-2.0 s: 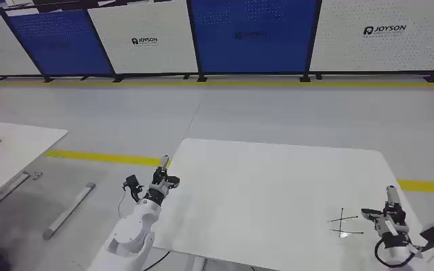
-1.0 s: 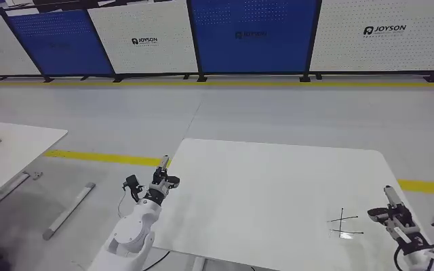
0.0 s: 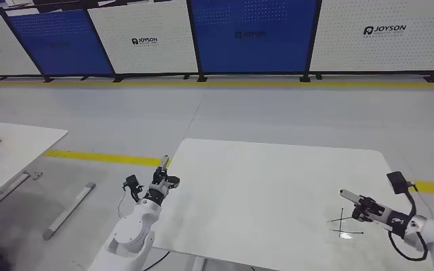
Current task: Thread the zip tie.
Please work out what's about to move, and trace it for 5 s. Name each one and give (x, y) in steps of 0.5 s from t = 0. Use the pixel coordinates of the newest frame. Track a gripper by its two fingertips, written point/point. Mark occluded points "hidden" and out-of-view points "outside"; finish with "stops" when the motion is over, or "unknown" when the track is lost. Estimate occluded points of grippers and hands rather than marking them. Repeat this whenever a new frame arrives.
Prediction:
robot's right gripper: (341, 192)/(353, 210) (353, 205)/(363, 216) (344, 208)/(359, 219) (351, 215)/(369, 227) (353, 215)/(374, 228) (356, 219)/(378, 238) (351, 221)/(379, 242) (353, 218)/(381, 239) (357, 226)/(370, 236) (357, 229)/(368, 237) (358, 230)/(366, 236)

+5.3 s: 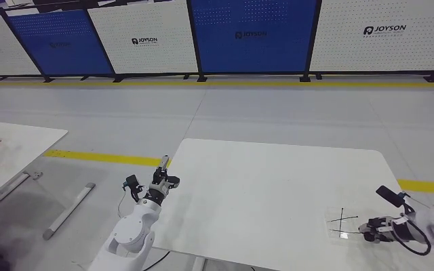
black zip tie: (347, 232) (349, 230) (351, 226) (351, 220) (332, 212) (328, 211) (312, 203) (293, 193) (282, 185) (280, 179) (275, 176)
robot's left gripper: (174, 177)/(166, 154) (174, 177)/(166, 154) (174, 177)/(166, 154) (174, 177)/(166, 154) (174, 177)/(166, 154) (174, 177)/(166, 154) (174, 177)/(166, 154) (174, 177)/(166, 154) (174, 177)/(166, 154) (205, 197)/(204, 169) (216, 211)/(217, 181)
robot's right gripper: (357, 230)/(364, 235) (362, 230)/(362, 230) (366, 224)/(366, 225) (366, 225)/(367, 225) (342, 211)/(342, 211) (342, 211)/(342, 211) (327, 197)/(327, 197) (295, 186)/(295, 186) (291, 186)/(292, 186) (287, 176)/(287, 176) (280, 177)/(280, 177)

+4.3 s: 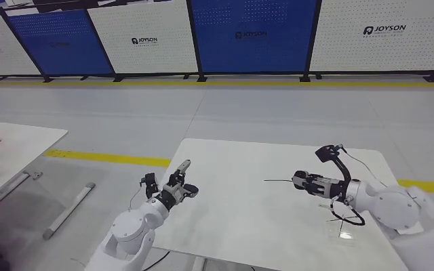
black zip tie: (282, 180) (277, 177) (270, 176) (259, 183) (254, 186) (253, 187) (252, 188) (252, 189) (252, 190) stops
robot's left gripper: (194, 186)/(188, 158) (216, 211)/(217, 181) (223, 211)/(218, 178) (234, 209)/(227, 172) (238, 208)/(227, 170) (245, 207)/(234, 168) (252, 205)/(243, 169) (253, 188)/(253, 187) (251, 187)/(251, 187) stops
robot's right gripper: (291, 180)/(291, 180) (280, 177)/(280, 177) (277, 178)/(277, 177) (263, 184)/(264, 184) (261, 187)/(262, 186) (260, 189)/(260, 188) (260, 189)/(260, 188) (260, 189)/(260, 188) (260, 188)/(264, 182) (268, 206)/(287, 189) (270, 204)/(287, 189)

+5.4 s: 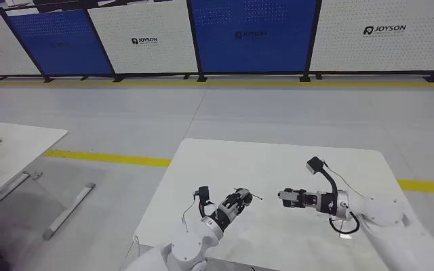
robot's left gripper: (248, 188)/(248, 188) (249, 188)/(249, 188) (252, 188)/(252, 188) (253, 188)/(253, 187) (254, 187)/(254, 187) (253, 191)/(254, 182) (250, 201)/(252, 178) (250, 201)/(252, 178) (250, 201)/(252, 178) (253, 202)/(256, 185) (259, 193)/(259, 193)
robot's right gripper: (279, 196)/(282, 198) (273, 195)/(276, 201) (266, 194)/(269, 201) (266, 192)/(267, 201) (262, 195)/(262, 196) (262, 195)/(262, 195) (262, 195)/(262, 195) (263, 198)/(263, 199) stops

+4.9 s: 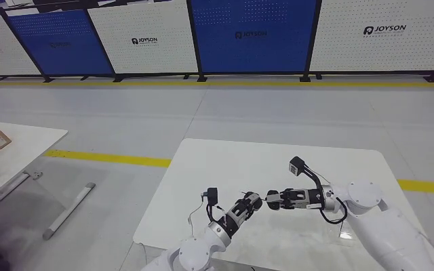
black zip tie: (256, 197) (255, 197) (255, 198) (253, 196) (240, 183) (221, 173) (221, 173) (222, 174) (228, 179) (231, 182) (232, 184)
robot's left gripper: (258, 193)/(259, 192) (259, 194)/(259, 193) (257, 193)/(257, 193) (256, 193)/(256, 193) (243, 178)/(243, 178) (215, 164)/(215, 164) (222, 167)/(222, 167) (221, 166)/(220, 166) (233, 177)/(233, 177) stops
robot's right gripper: (265, 200)/(265, 200) (264, 200)/(264, 200) (276, 190)/(276, 202) (286, 189)/(281, 202) stops

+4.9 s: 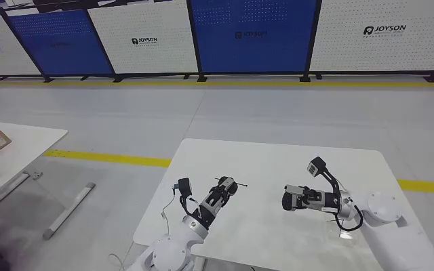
black zip tie: (231, 182) (233, 190) (231, 189) (226, 177) (230, 179) (237, 185) (243, 191) (245, 194) (247, 195) (246, 192) (246, 191)
robot's left gripper: (233, 177)/(233, 176) (235, 183)/(235, 183) (232, 184)/(232, 184) (230, 171)/(230, 171) (223, 169)/(223, 169) (237, 178)/(237, 177) (244, 183)/(244, 183) (251, 194)/(251, 194) (249, 190)/(250, 190) (248, 186)/(248, 186) (248, 186)/(248, 186)
robot's right gripper: (286, 189)/(281, 202) (286, 189)/(281, 202) (286, 189)/(281, 202) (286, 189)/(281, 202) (286, 189)/(281, 202) (286, 189)/(281, 202) (286, 189)/(281, 202) (286, 189)/(281, 202) (286, 189)/(281, 202) (285, 189)/(281, 202) (293, 192)/(311, 199)

